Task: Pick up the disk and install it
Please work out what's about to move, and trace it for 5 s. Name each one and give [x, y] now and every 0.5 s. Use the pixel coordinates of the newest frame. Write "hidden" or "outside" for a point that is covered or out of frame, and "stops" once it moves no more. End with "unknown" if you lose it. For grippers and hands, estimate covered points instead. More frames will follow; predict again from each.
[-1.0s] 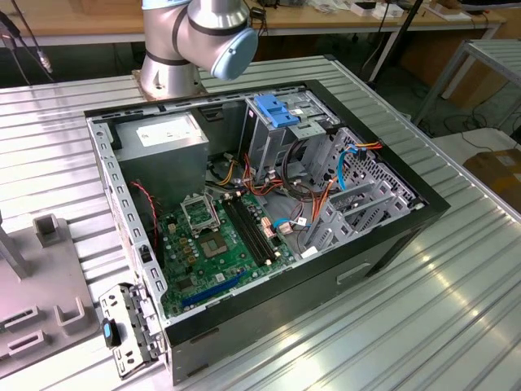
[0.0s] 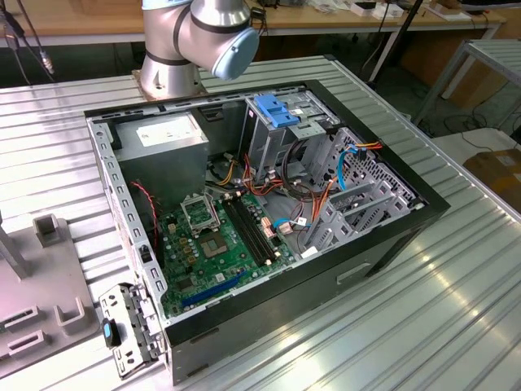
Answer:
hard disk in blue caddy: hidden hidden hidden [1, 112] [2, 108] [8, 97] [12, 87] [14, 79] [17, 72] [19, 67] [22, 65]

